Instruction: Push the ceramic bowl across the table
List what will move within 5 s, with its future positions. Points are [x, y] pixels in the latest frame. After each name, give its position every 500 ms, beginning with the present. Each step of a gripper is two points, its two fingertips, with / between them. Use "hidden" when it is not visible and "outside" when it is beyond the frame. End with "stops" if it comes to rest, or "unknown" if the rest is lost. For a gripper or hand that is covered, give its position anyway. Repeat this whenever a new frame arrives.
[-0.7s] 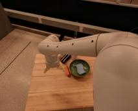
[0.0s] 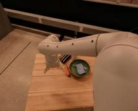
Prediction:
green ceramic bowl: [80, 68] [80, 68] [80, 68] [80, 68] [80, 68] [80, 68] [80, 68] [80, 68] [80, 68] [81, 68] [84, 68]
blue sponge: [80, 69] [80, 69] [80, 69] [80, 69] [80, 69] [80, 69] [80, 69] [80, 69] [80, 69] [82, 69] [85, 69]
robot's right gripper: [47, 73]/[63, 71] [47, 73]/[63, 71] [47, 73]/[63, 71] [51, 73]/[59, 72] [60, 69]/[61, 68] [62, 68]/[63, 67] [64, 68]/[65, 68] [65, 69]/[66, 69] [65, 70]/[65, 70] [71, 71]/[72, 71] [79, 72]/[80, 72]

